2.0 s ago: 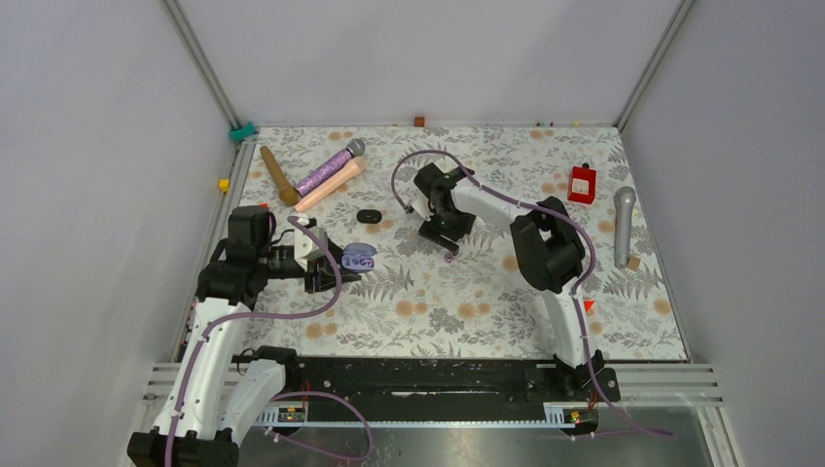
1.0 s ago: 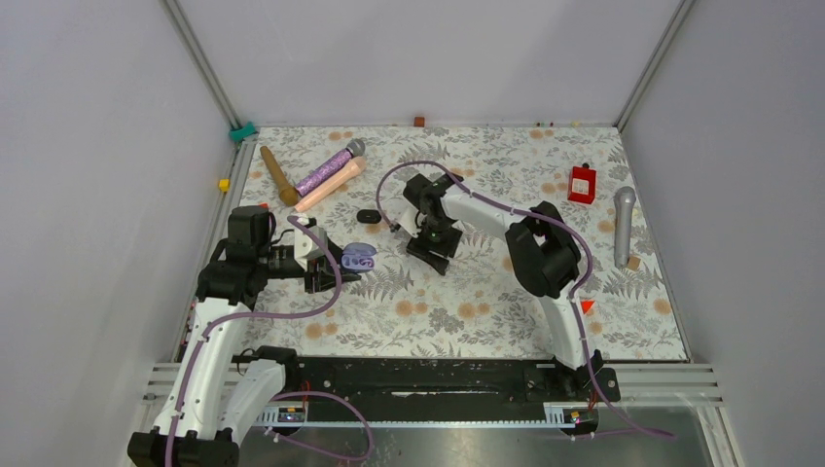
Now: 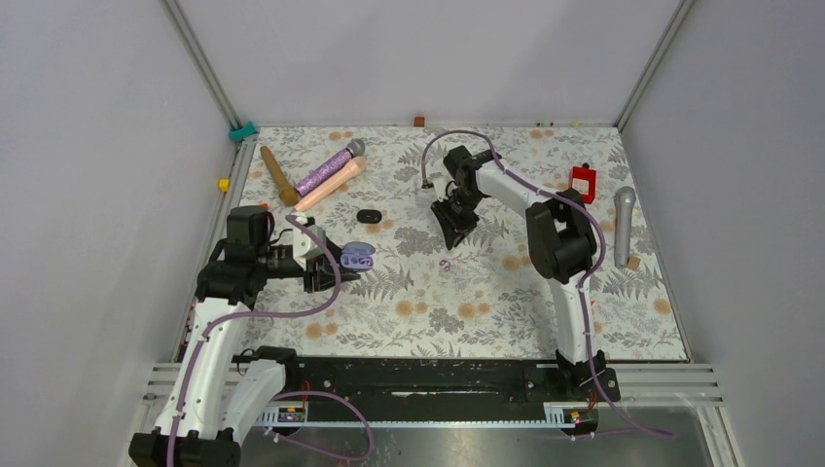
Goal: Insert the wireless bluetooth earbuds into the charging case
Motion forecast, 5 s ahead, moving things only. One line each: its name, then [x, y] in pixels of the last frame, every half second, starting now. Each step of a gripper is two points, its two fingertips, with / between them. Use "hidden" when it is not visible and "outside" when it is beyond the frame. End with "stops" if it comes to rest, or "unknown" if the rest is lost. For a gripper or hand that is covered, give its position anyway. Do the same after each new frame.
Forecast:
lavender charging case: [357, 257] [357, 257] [356, 255] [355, 254] [355, 254] [355, 254] [359, 248] [365, 240] [366, 241] stops
small purple earbud: [445, 264] [445, 264] [444, 266] [443, 267] [441, 268] [438, 265] [440, 265] [430, 267] [427, 267] stops
robot's left gripper: [359, 261]/[361, 273] [359, 261]/[361, 273] [358, 260]/[359, 271] [358, 260]/[359, 271] [358, 260]/[359, 271] [358, 260]/[359, 271] [359, 256]/[360, 268] [369, 245]/[371, 255] [368, 248]/[370, 259] stops
robot's right gripper: [449, 248]/[454, 245] [448, 254]/[453, 252] [446, 261]/[451, 259] [443, 262]/[450, 260] [443, 266]/[446, 265] [445, 260]/[445, 260] [450, 243]/[450, 243] [457, 217]/[458, 216] [429, 228]/[434, 224] [430, 245]/[432, 244] [428, 273]/[429, 272]

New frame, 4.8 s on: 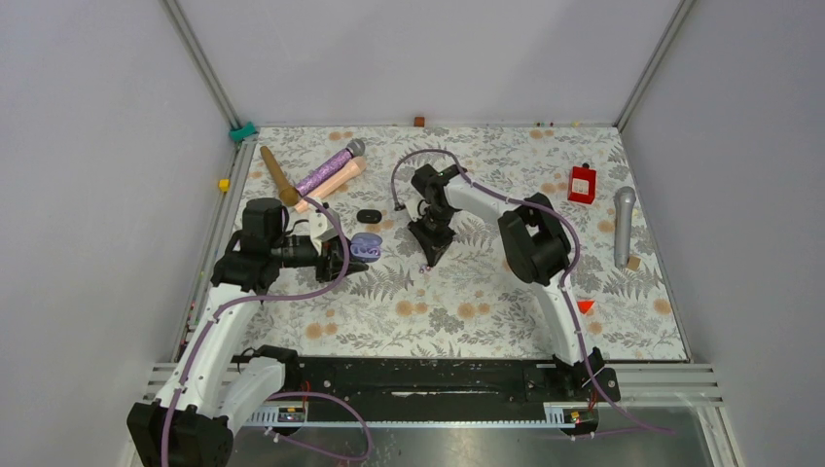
small purple earbud: [425, 268] [422, 272] [418, 277] [415, 280] [415, 279] [414, 279] [412, 281] [406, 283] [401, 285] [403, 280] hidden
robot's right gripper: [431, 265]/[433, 264] [421, 288]/[422, 287] [415, 278]/[416, 277] [422, 271]/[426, 269] [427, 277]/[433, 272] [422, 263]/[425, 260] [418, 281]/[424, 278] [415, 283]/[422, 281] [403, 282]/[407, 281] [414, 269]/[418, 266] [410, 279]/[414, 273]

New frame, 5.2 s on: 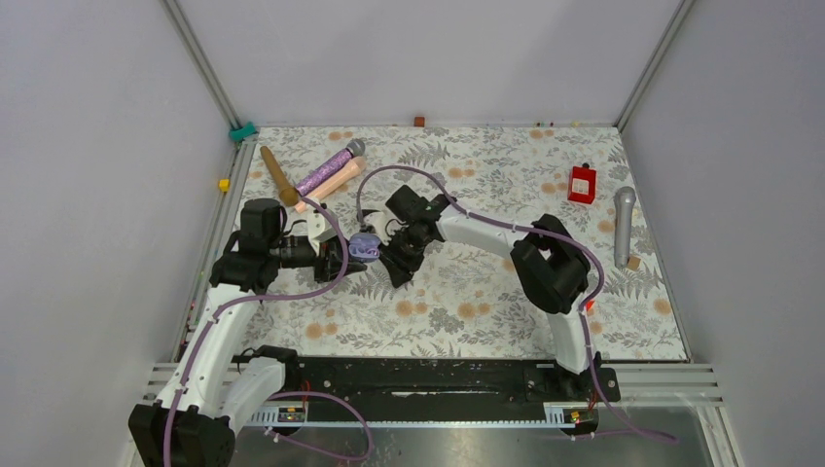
lavender charging case: [365, 246] [365, 246] [364, 246] [363, 246] [363, 246] [363, 246] [363, 246] [363, 246] [374, 251] [393, 260] [410, 267]
robot's left gripper: [365, 254]/[367, 265] [365, 254]/[367, 265] [365, 254]/[367, 265] [365, 254]/[367, 264] [365, 254]/[367, 264] [365, 254]/[367, 264] [365, 254]/[367, 264] [365, 254]/[367, 264] [367, 256]/[368, 267] [394, 265]/[393, 276] [416, 274]/[412, 284]
robot's right gripper: [395, 286]/[399, 277] [393, 283]/[398, 274] [397, 285]/[402, 276] [401, 289]/[405, 281] [402, 291]/[406, 283] [405, 292]/[409, 282] [409, 287]/[412, 279] [413, 280]/[413, 279] [422, 242]/[422, 241] [438, 233]/[438, 232] [426, 224]/[425, 224]

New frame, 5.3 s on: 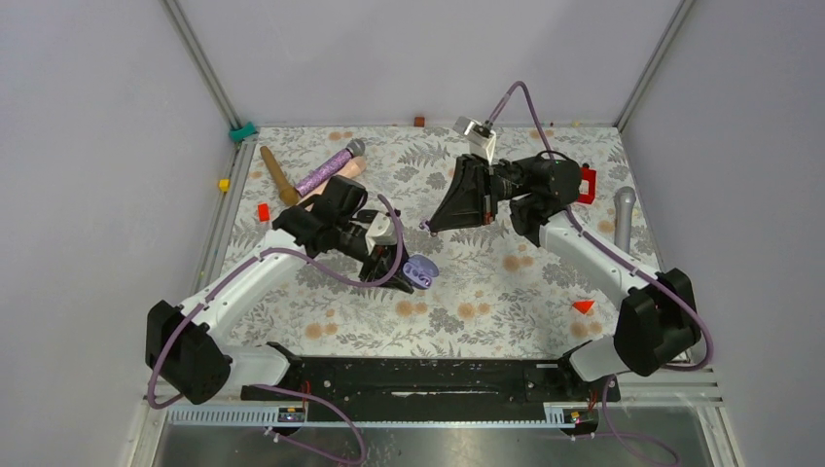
small purple earbud: [424, 227] [432, 247] [426, 259] [424, 263] [422, 265] stops
robot's right gripper: [429, 228]/[428, 227] [434, 246]/[434, 246] [426, 263]/[425, 262] [424, 262]/[424, 261] [421, 266]/[420, 265] [419, 266]/[419, 265] [418, 265]/[418, 264] [419, 268]/[418, 265] [419, 268]/[418, 265] [421, 270]/[418, 261] [426, 262]/[425, 251]

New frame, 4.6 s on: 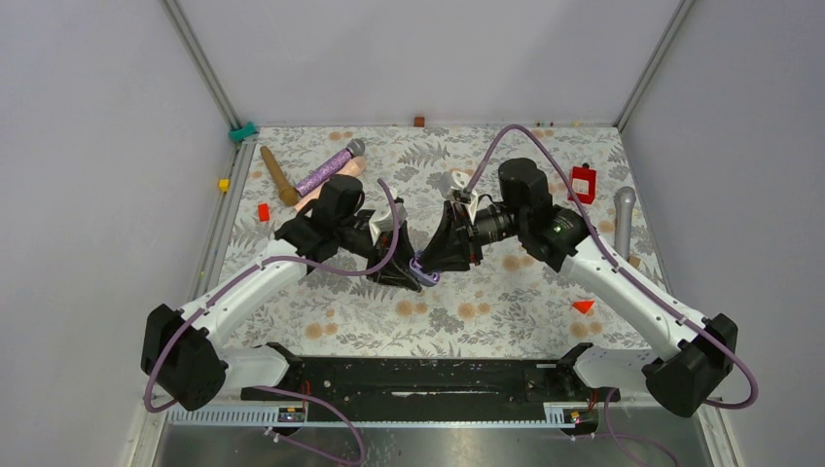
robot's right gripper: [421, 269]/[419, 260] [425, 262]/[425, 251] [425, 271]/[426, 244] [424, 266]/[431, 225] [426, 254]/[439, 214] [421, 251]/[435, 213] [419, 261]/[429, 223] [415, 264]/[425, 227] [417, 263]/[428, 225] [420, 262]/[431, 224] [423, 252]/[437, 214]

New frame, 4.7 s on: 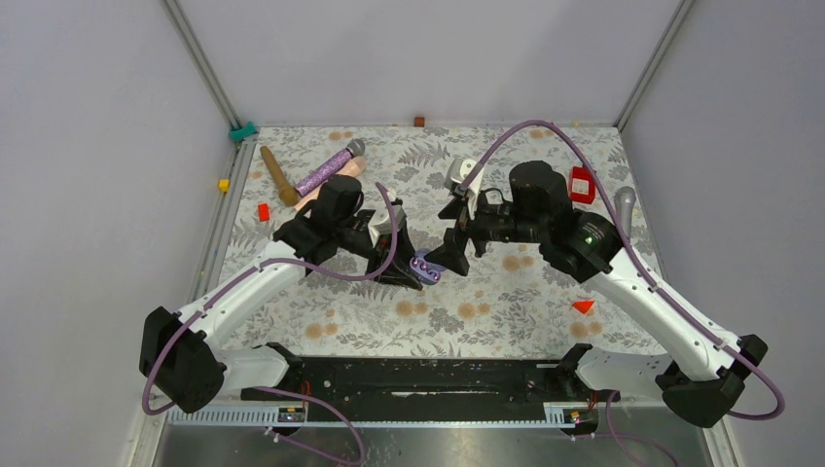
lavender charging case: [427, 267] [427, 267] [427, 267] [427, 267] [428, 266] [425, 269] [450, 244] [488, 228] stops
robot's left gripper: [428, 276]/[424, 286] [428, 276]/[424, 286] [428, 276]/[424, 286] [428, 276]/[424, 286] [428, 276]/[424, 286] [428, 276]/[424, 286] [449, 246]/[450, 253] [486, 236]/[491, 238] [488, 235]/[495, 235] [484, 236]/[504, 233] [473, 240]/[498, 238]
robot's right gripper: [425, 255]/[438, 215] [422, 253]/[436, 215] [421, 255]/[434, 217] [429, 248]/[445, 210] [431, 239]/[450, 206] [438, 272]/[443, 232] [501, 209]/[536, 181] [562, 193]/[608, 186] stops

